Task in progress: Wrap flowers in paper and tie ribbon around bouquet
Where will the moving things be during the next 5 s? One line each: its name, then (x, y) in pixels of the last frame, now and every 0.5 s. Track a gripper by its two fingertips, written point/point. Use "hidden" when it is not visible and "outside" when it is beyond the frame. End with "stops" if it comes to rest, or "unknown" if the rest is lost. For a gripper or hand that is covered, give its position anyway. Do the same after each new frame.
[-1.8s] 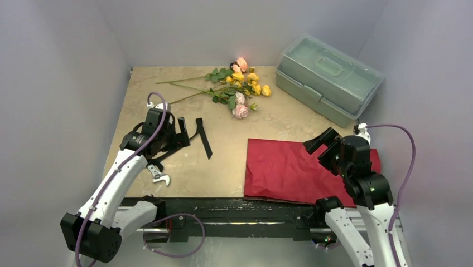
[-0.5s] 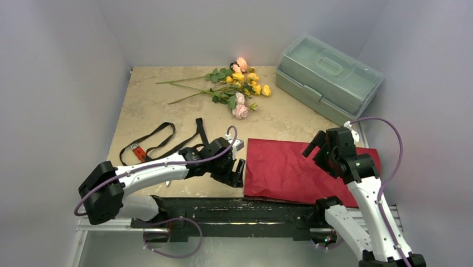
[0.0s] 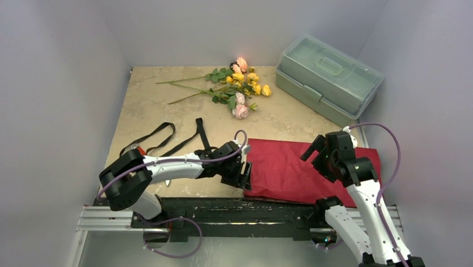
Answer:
red and maroon wrapping paper: (312, 172) (312, 172) (312, 172) (314, 171) (310, 164) (305, 161) (302, 162) stops
robot's left gripper: (239, 186)/(251, 189) (243, 189)/(252, 191) (249, 187)/(256, 189) (256, 188)/(256, 188) (261, 159)/(261, 159) (269, 145)/(269, 145) (267, 141)/(267, 140) (265, 142)/(265, 141) (239, 137)/(254, 130) (256, 135)/(271, 149) (278, 135)/(287, 153)
robot's right gripper: (302, 157)/(320, 171) (300, 158)/(317, 172) (300, 159)/(318, 173) (300, 161)/(317, 175) (299, 157)/(311, 176) (300, 160)/(305, 183) (301, 159)/(303, 181) (304, 169)/(304, 169) (306, 156)/(306, 156) (300, 142)/(300, 142) (302, 135)/(302, 135)

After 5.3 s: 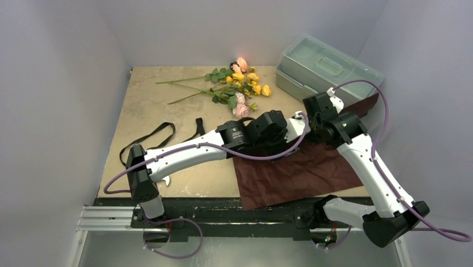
red and maroon wrapping paper: (299, 161) (294, 160) (282, 157) (251, 146) (242, 134) (234, 131) (233, 134) (231, 136) (231, 136) (229, 135) (235, 120)
robot's left gripper: (274, 130)/(284, 150) (267, 129)/(269, 133) (241, 125)/(241, 125) (193, 138)/(194, 138) (190, 144)/(190, 143) (187, 149)/(188, 148) (179, 144)/(179, 144) (175, 142)/(176, 142) (175, 142)/(175, 142) (176, 142)/(176, 142) (175, 113)/(176, 112)
robot's right gripper: (300, 133)/(300, 133) (291, 130)/(291, 130) (280, 114)/(297, 122) (284, 114)/(305, 124) (290, 141)/(310, 151) (290, 139)/(306, 151) (284, 125)/(297, 136) (286, 112)/(297, 121) (284, 111)/(289, 116) (277, 125)/(277, 125) (292, 96)/(292, 96)

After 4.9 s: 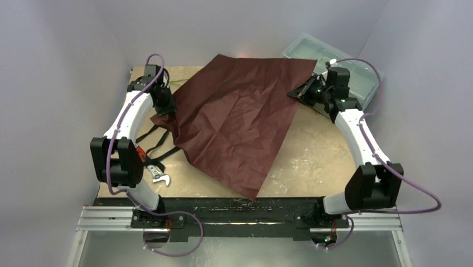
red and maroon wrapping paper: (235, 117) (231, 143) (235, 160) (239, 166) (241, 170) stops
pale pink rose stem: (225, 100) (225, 100) (225, 100) (225, 100) (225, 100) (225, 100) (220, 93) (213, 85) (206, 77) (201, 83) (195, 93)
yellow flower stem: hidden (234, 88) (234, 88) (234, 88) (234, 88) (234, 88) (228, 82) (222, 75) (215, 68) (210, 73) (205, 82)
robot's left gripper: (175, 114)/(176, 114) (176, 139)/(177, 139) (180, 157)/(181, 157) (170, 138)/(184, 135) (176, 107)/(188, 103) (199, 101)/(205, 92) (209, 93)/(210, 89) (209, 82)/(209, 81) (195, 62)/(195, 61) (177, 98)/(176, 88) (163, 90)/(171, 83)
robot's right gripper: (290, 94)/(290, 94) (301, 155)/(301, 155) (302, 165)/(302, 165) (298, 153)/(315, 165) (300, 141)/(318, 153) (300, 139)/(318, 152) (299, 138)/(317, 150) (299, 138)/(316, 150) (299, 138)/(317, 150) (298, 140)/(316, 151) (298, 142)/(316, 153)

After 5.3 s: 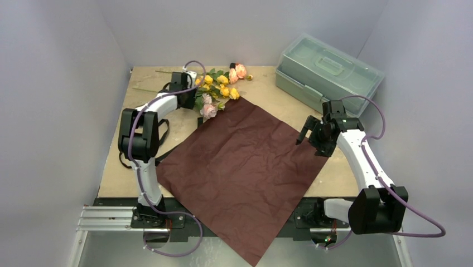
pale pink rose stem: (191, 101) (191, 101) (191, 101) (191, 101) (191, 101) (191, 101) (191, 101) (191, 101) (191, 101) (195, 97) (198, 87)
robot's left gripper: (181, 102)/(190, 105) (184, 88)/(196, 91) (184, 90)/(195, 93) (187, 94)/(196, 99) (192, 99)/(195, 101) (192, 94)/(192, 94) (183, 72)/(187, 73) (187, 103)/(194, 111) (188, 97)/(194, 107) (193, 95)/(196, 99) (196, 93)/(196, 93)
robot's right gripper: (298, 143)/(316, 153) (296, 145)/(314, 154) (297, 146)/(315, 155) (296, 145)/(314, 155) (295, 144)/(313, 153) (296, 143)/(313, 152) (295, 135)/(312, 146) (295, 146)/(313, 157) (292, 145)/(310, 155) (290, 138)/(307, 149) (289, 136)/(306, 146)

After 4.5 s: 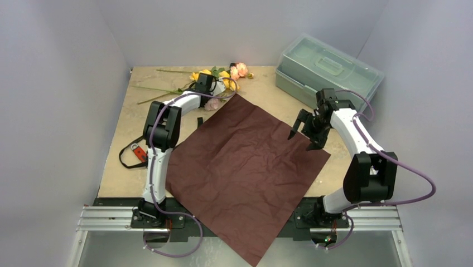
pale pink rose stem: (195, 97) (199, 86) (202, 65) (201, 38) (217, 34) (231, 57) (232, 62) (240, 78) (249, 95) (256, 108) (254, 104)
yellow flower stem: (202, 86) (202, 82) (205, 86) (205, 89) (205, 90) (205, 90) (205, 90) (205, 89) (205, 89) (204, 86) (193, 69)
robot's left gripper: (194, 96)/(195, 98) (196, 91)/(196, 92) (192, 68)/(192, 68) (193, 37)/(195, 37) (214, 27)/(214, 27) (229, 55)/(230, 55) (232, 62)/(233, 62) (197, 78)/(216, 77) (181, 89)/(196, 97) (179, 91)/(187, 96) (182, 89)/(183, 90)
robot's right gripper: (290, 138)/(307, 148) (289, 135)/(306, 146) (285, 127)/(301, 136) (274, 111)/(288, 116) (254, 94)/(269, 86) (247, 101)/(262, 90) (247, 99)/(247, 99) (258, 114)/(259, 114) (252, 131)/(252, 131) (253, 126)/(254, 126) (252, 122)/(252, 122)

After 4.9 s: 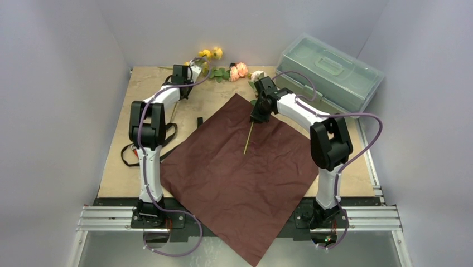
pale pink rose stem: (255, 103) (251, 106) (246, 109) stops
yellow flower stem: (195, 73) (184, 50) (191, 77) (210, 91) (224, 102) (231, 109) (234, 111) (231, 113) (225, 117) (221, 119) (221, 119)
robot's left gripper: (183, 92)/(184, 93) (179, 63)/(180, 63) (196, 100)/(197, 100) (218, 113)/(218, 113) (228, 120)/(228, 119) (230, 129)/(231, 129) (235, 132)/(236, 132) (232, 133)/(237, 132) (213, 115)/(227, 113) (199, 76)/(213, 68) (217, 80)/(222, 66)
robot's right gripper: (252, 121)/(253, 122) (251, 124)/(251, 124) (247, 128)/(247, 128) (241, 129)/(249, 131) (254, 123)/(265, 127) (271, 142)/(283, 147) (272, 143)/(284, 147) (273, 145)/(285, 149) (273, 142)/(285, 146) (275, 145)/(287, 149) (280, 139)/(293, 143)

